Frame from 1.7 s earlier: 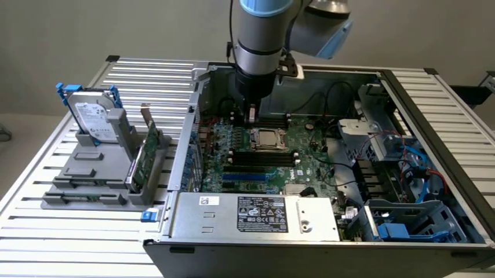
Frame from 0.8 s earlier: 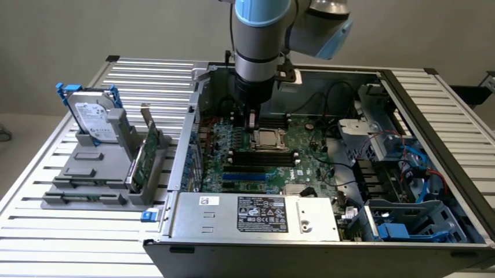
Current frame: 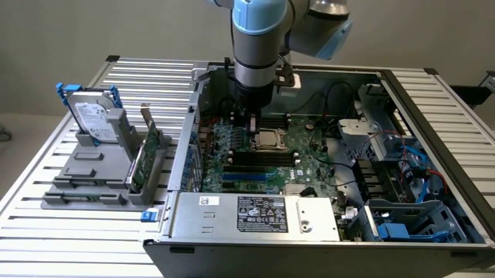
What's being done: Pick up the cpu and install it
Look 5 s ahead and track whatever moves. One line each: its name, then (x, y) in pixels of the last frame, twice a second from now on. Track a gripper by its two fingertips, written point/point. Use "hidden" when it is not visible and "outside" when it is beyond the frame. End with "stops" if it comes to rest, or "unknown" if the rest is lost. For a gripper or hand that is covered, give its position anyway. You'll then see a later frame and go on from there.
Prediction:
gripper: (251, 135)/(251, 135) (252, 135)/(252, 135) (251, 135)/(251, 135) (252, 136)/(252, 136) (252, 136)/(252, 136) (252, 135)/(252, 135) (252, 131)/(252, 131) (251, 129)/(251, 129) (250, 127)/(250, 126) (248, 125)/(248, 125) (245, 125)/(245, 125)

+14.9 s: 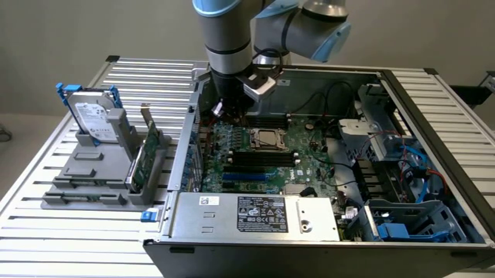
gripper: (241, 124)/(241, 124) (240, 123)/(241, 123) (239, 122)/(239, 122) (238, 120)/(238, 120) (237, 119)/(237, 119) (236, 117)/(236, 117) (236, 117)/(236, 117) (236, 116)/(236, 116) (236, 115)/(236, 115) stops

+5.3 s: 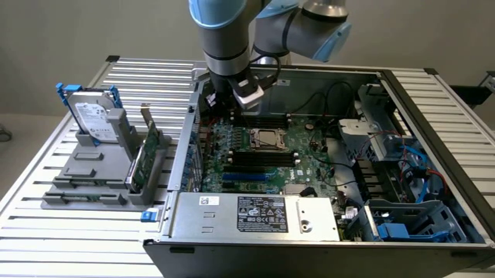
thin metal socket lever: (246, 123) (246, 123) (246, 122) (248, 122) (249, 121) (251, 121) (253, 122) (255, 122) stops
gripper: (237, 112)/(237, 112) (238, 111)/(238, 111) (238, 111)/(239, 110) (240, 110)/(240, 110) (242, 110)/(242, 110) (245, 110)/(245, 110) (248, 110)/(248, 110) (249, 110)/(249, 110) stops

